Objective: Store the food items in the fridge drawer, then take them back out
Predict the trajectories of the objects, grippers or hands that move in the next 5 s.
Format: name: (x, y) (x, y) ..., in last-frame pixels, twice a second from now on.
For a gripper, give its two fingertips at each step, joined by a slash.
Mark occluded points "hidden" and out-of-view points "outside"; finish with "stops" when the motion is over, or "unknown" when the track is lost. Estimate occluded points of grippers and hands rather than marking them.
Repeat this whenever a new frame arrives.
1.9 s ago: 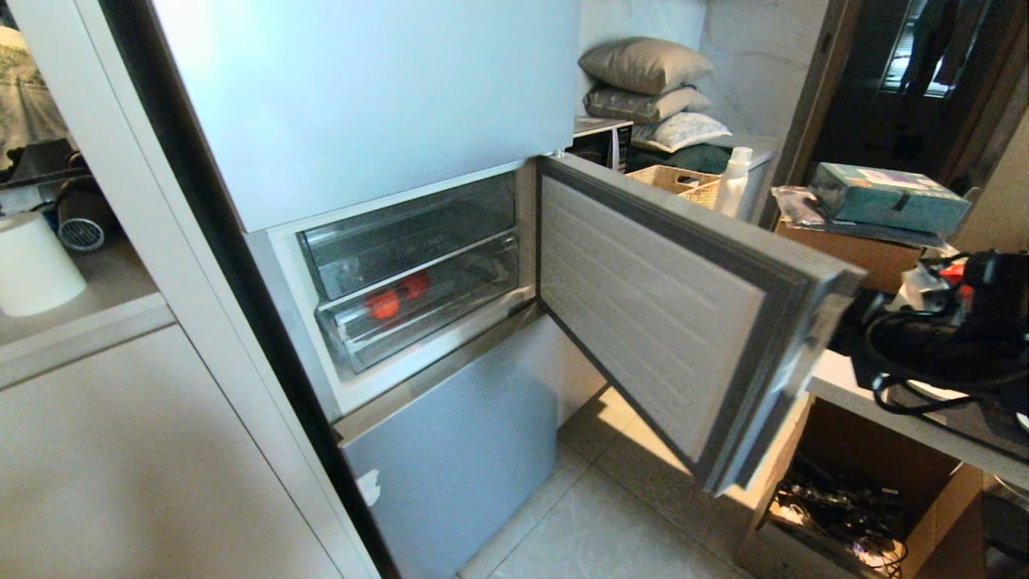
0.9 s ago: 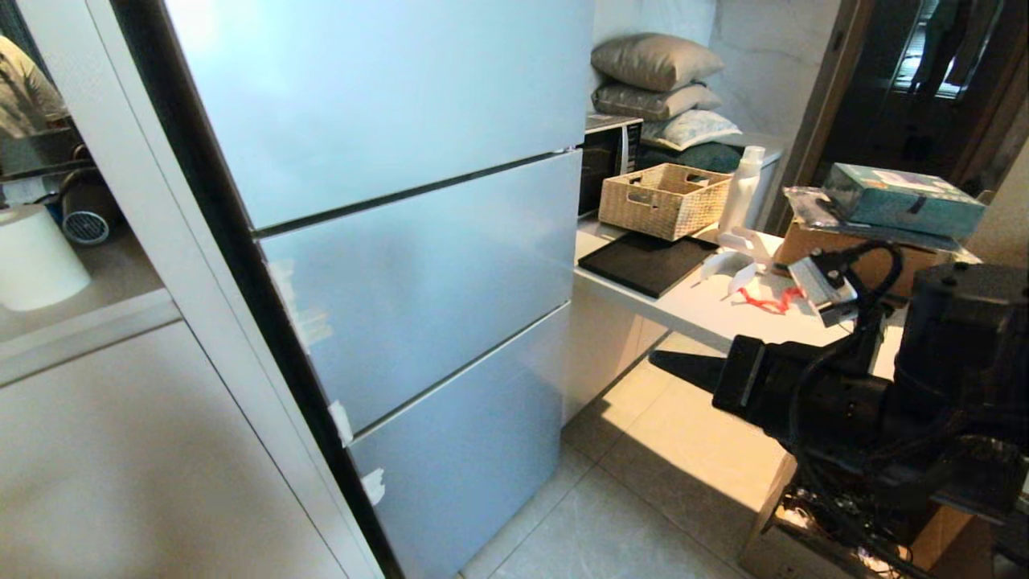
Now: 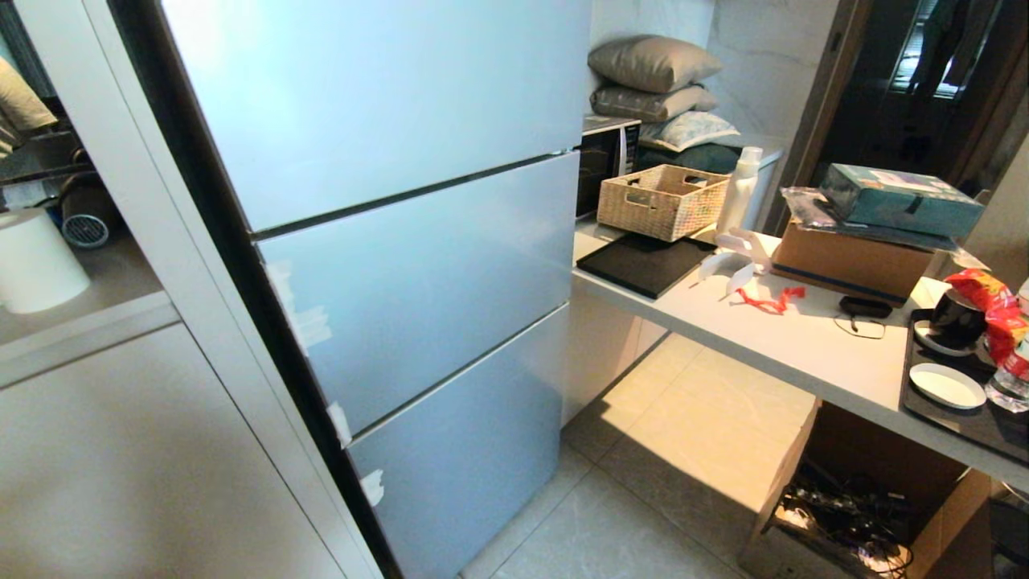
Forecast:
robot's left gripper: outside outside outside outside (70, 425)/(73, 424) (95, 301)/(98, 298) (107, 286)/(109, 284) (179, 285)/(181, 283) (224, 276)/(225, 274) (254, 274)/(255, 272) (265, 279)/(267, 277)

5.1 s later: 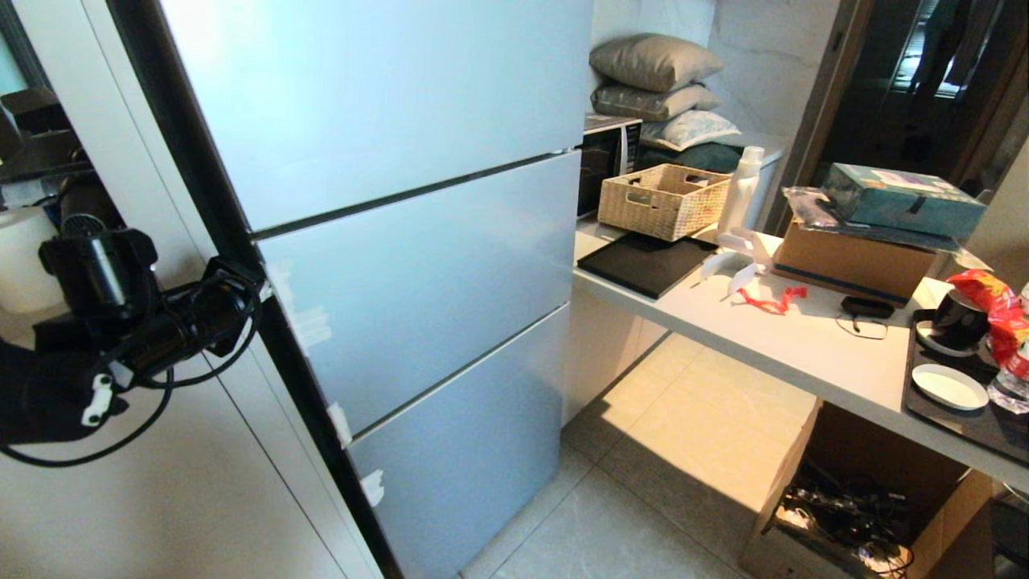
silver fridge door: (431, 286) (437, 289) (447, 294) (478, 306) (574, 309) (671, 312) (721, 288) (727, 278) (726, 280) (784, 300) (892, 324)
clear plastic drawer: hidden hidden hidden (429, 301) (429, 301) (429, 301) (429, 301) (429, 301) (429, 301) (479, 294) (589, 292)
small orange pumpkin: hidden hidden hidden hidden hidden (388, 302) (388, 302) (388, 302) (388, 302) (436, 296) (539, 291)
red apple: hidden hidden hidden hidden hidden (420, 283) (420, 283) (420, 283) (420, 283) (469, 279) (572, 278)
robot's left gripper: (271, 282)/(272, 280) (287, 291)/(288, 288) (287, 303)/(288, 301) (328, 343)/(329, 341) (314, 352)/(315, 350) (150, 357)/(153, 358) outside outside outside stops

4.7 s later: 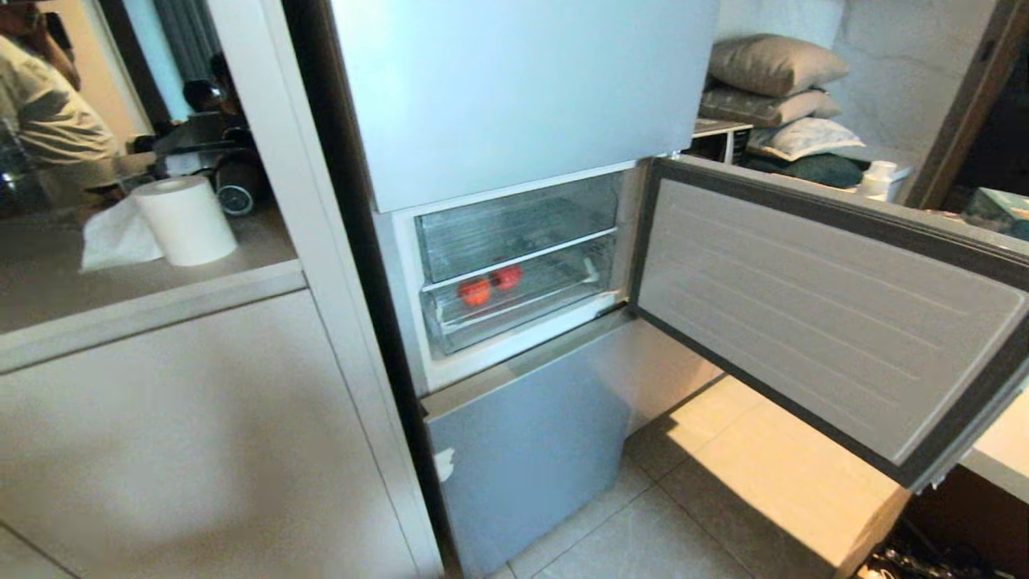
silver fridge door: (830, 314) (946, 334) (1004, 389) (1014, 412) stops
clear plastic drawer: (518, 289) (650, 295) (802, 322) (842, 333) stops
small orange pumpkin: (474, 291) (595, 291) (724, 309) (757, 316) stops
red apple: (506, 275) (630, 280) (766, 301) (803, 309) stops
robot's right gripper: outside outside outside outside (997, 466)/(999, 466) (870, 390)/(871, 390) (786, 346)/(804, 348) (742, 348)/(789, 352) (719, 334)/(773, 341) (708, 325)/(763, 334) (701, 324)/(750, 332)

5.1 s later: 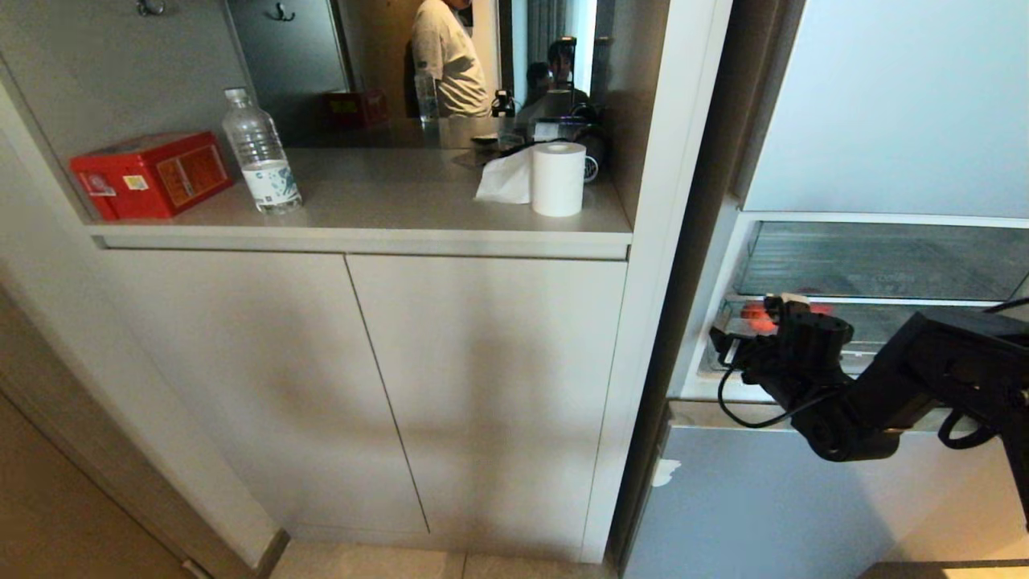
clear plastic drawer: (846, 335) (846, 335) (849, 338) (864, 358) (877, 375) (879, 377) (881, 379) (881, 380) (892, 396) (900, 410) (900, 410)
small orange pumpkin: (761, 317) (761, 317) (765, 320) (786, 348) (804, 373) (806, 375) (808, 377) (809, 378) (826, 400) (838, 417) (838, 417)
red apple: (807, 310) (808, 311) (814, 314) (840, 342) (864, 367) (870, 374) (876, 380) (878, 381) (901, 409) (936, 449) (932, 452)
robot's right gripper: (702, 324)/(745, 331) (700, 325)/(708, 327) (708, 334)/(710, 334) (723, 358)/(724, 358) (739, 395)/(752, 397) (759, 418)/(811, 425) (810, 328)/(885, 343) (805, 337)/(880, 347) (802, 376)/(877, 388) (845, 406)/(929, 419) (856, 421)/(943, 436)

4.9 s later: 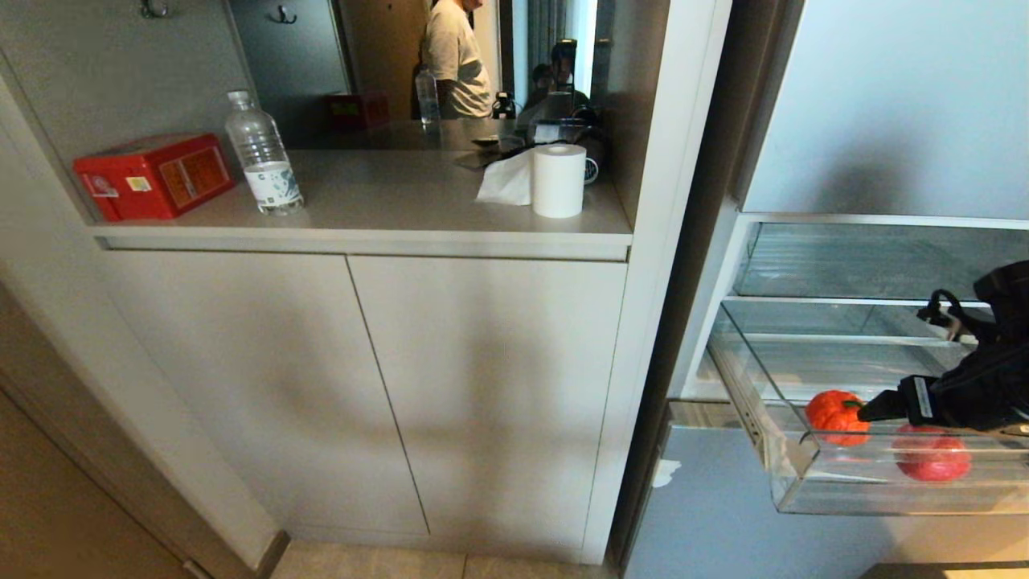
small orange pumpkin: (838, 417) (838, 417) (838, 417) (838, 417) (838, 417) (838, 417) (838, 417) (839, 414) (865, 380) (924, 351) hidden
robot's right gripper: (854, 419)/(941, 434) (855, 390)/(942, 405) (833, 364)/(913, 377) (808, 386)/(881, 398) (791, 404)/(860, 415) (785, 410)/(853, 423) (794, 406)/(846, 416) (799, 403)/(846, 412) (821, 374)/(871, 384) (882, 338)/(942, 349) (1027, 330)/outside

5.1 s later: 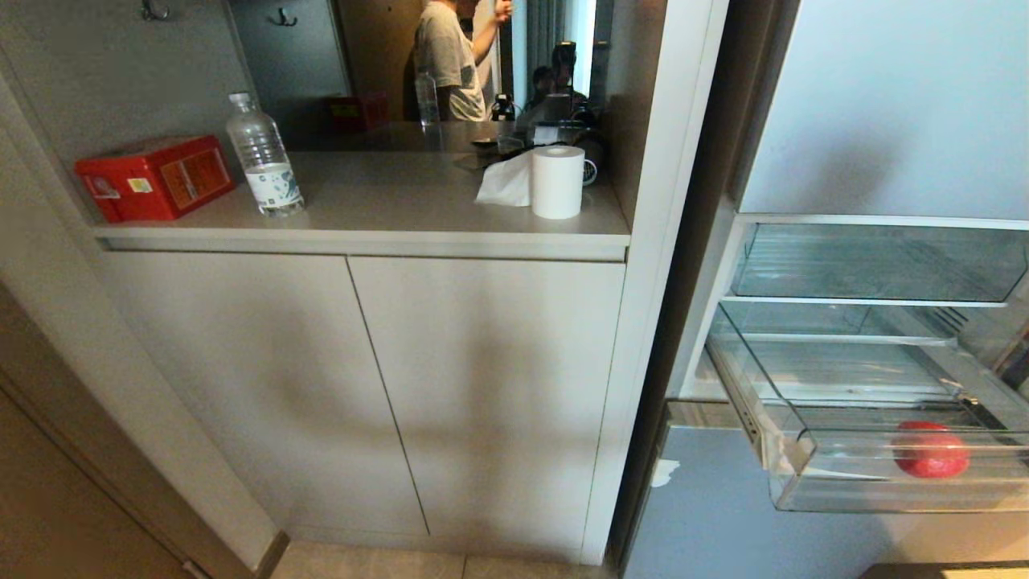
silver fridge door: (1014, 415) (1014, 415) (1014, 415) (1004, 392) (993, 369) (962, 348) (891, 329) (820, 310) stops
clear plastic drawer: (900, 410) (900, 410) (900, 410) (848, 394) (795, 379) (731, 364) (641, 353) (551, 342) stops
red apple: (932, 450) (932, 450) (932, 450) (879, 429) (826, 407) (763, 387) (678, 369) (592, 352) stops
robot's right gripper: outside outside outside outside outside outside outside outside outside outside/(913, 303) outside

